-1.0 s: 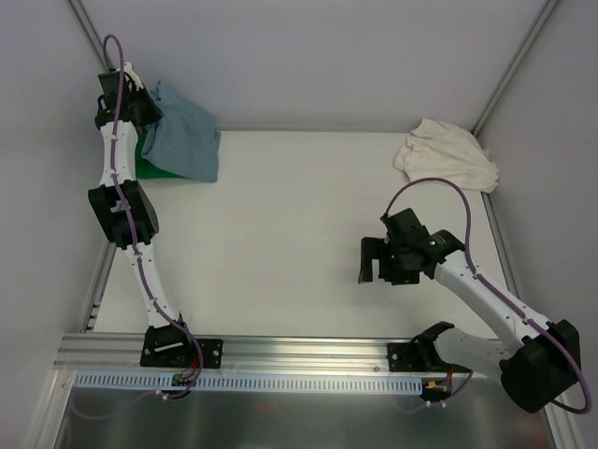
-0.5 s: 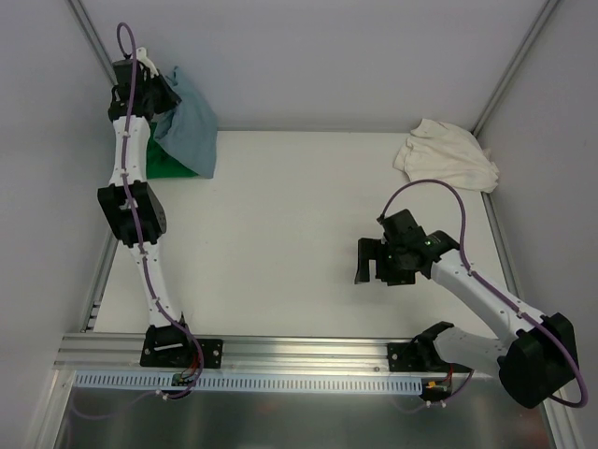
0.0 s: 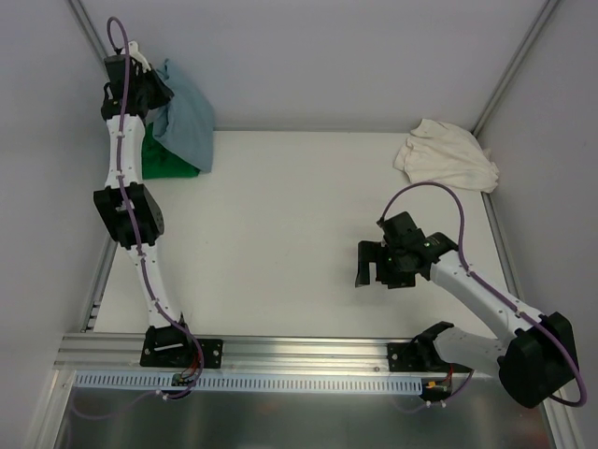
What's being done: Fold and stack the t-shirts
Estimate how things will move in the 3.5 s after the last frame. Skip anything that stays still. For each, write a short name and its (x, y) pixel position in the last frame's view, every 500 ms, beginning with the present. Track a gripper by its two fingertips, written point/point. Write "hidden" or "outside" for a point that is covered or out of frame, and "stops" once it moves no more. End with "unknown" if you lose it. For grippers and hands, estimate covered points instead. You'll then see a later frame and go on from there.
blue t-shirt: (183, 120) (169, 140) stops
robot's left gripper: (170, 92)/(171, 92) (126, 108)/(153, 95) (141, 119)/(165, 104) (233, 164)/(263, 168) (213, 218)/(244, 221) (200, 224)/(234, 228) stops
robot's right gripper: (357, 284)/(388, 285) (359, 285)/(390, 286) (358, 287)/(389, 288) (359, 268)/(390, 268) (379, 273)/(412, 274) (389, 269)/(423, 270) (390, 268)/(425, 269) (394, 257)/(430, 256)

